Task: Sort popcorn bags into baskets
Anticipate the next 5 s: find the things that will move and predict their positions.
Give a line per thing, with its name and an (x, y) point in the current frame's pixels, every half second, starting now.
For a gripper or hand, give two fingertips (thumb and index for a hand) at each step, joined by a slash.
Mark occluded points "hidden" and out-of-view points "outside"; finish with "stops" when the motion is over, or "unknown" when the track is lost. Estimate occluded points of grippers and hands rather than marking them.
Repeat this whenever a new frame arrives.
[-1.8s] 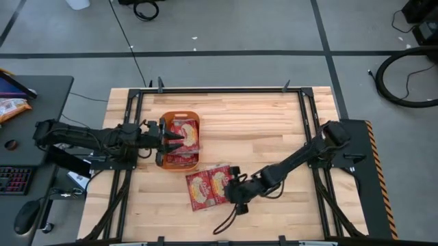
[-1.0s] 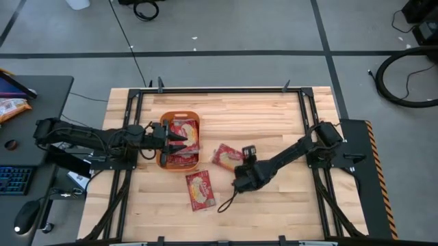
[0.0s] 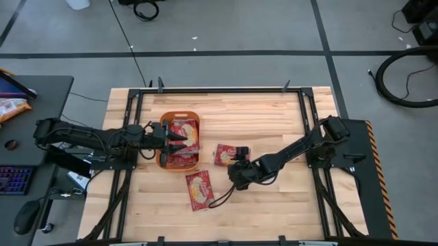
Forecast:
red popcorn bag: (231, 156) (231, 156) (229, 155) (223, 147) (203, 141) (187, 145) (180, 141) (179, 137) (179, 134) stops
red popcorn bag: (201, 191) (201, 191) (201, 191) (201, 191) (201, 191) (201, 191) (201, 191) (201, 191) (201, 191) (201, 191) (215, 176)
robot's left gripper: (188, 139)/(188, 146) (188, 139)/(188, 146) (188, 139)/(188, 146) (188, 139)/(188, 146) (185, 145)/(183, 152) (181, 139)/(178, 146) (181, 134)/(179, 141) (181, 135)/(179, 143) (186, 142)/(184, 149) (187, 140)/(185, 147) (187, 138)/(185, 145)
robot's right gripper: (231, 171)/(231, 160) (236, 168)/(236, 159) (236, 163)/(236, 162) (230, 155)/(230, 155) (215, 146)/(215, 146) (197, 143)/(197, 143) (188, 139)/(188, 139) (191, 129)/(189, 125) (204, 159)/(200, 152) (202, 198)/(199, 191) (222, 183)/(219, 176)

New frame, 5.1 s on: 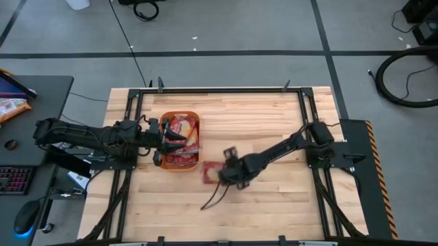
red popcorn bag: (219, 173) (230, 163) (230, 162) (229, 161) (225, 157) (221, 150) (207, 135) (185, 134) (176, 134) stops
robot's left gripper: (187, 139)/(185, 145) (187, 139)/(186, 146) (187, 139)/(186, 146) (187, 139)/(186, 146) (187, 140)/(186, 147) (198, 148)/(197, 157) (190, 145)/(187, 155) (182, 140)/(178, 151) (180, 139)/(176, 150) (177, 139)/(175, 150) (170, 134)/(169, 144)
robot's right gripper: (230, 172)/(227, 165) (236, 171)/(233, 164) (241, 170)/(238, 164) (237, 167)/(237, 167) (232, 159)/(232, 159) (230, 152)/(230, 152) (217, 137)/(217, 137) (197, 133)/(197, 133) (182, 129)/(181, 127) (202, 122)/(201, 117) (219, 130)/(219, 126)

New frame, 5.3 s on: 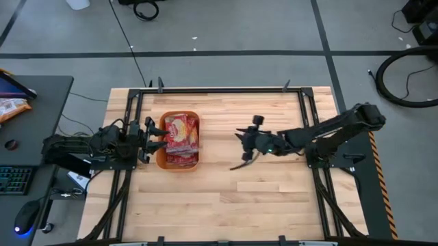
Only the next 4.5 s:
human hand: outside outside outside outside outside outside outside outside (0, 232)/(5, 215) (6, 226)/(16, 209)
robot's left gripper: (169, 133)/(168, 142) (170, 133)/(170, 142) (170, 132)/(169, 141) (171, 133)/(171, 142) (174, 138)/(174, 147) stops
robot's right gripper: (234, 133)/(235, 128) (253, 135)/(255, 131) (264, 134)/(266, 131) (270, 137)/(271, 134) (270, 146)/(270, 142) (270, 143)/(270, 139) stops

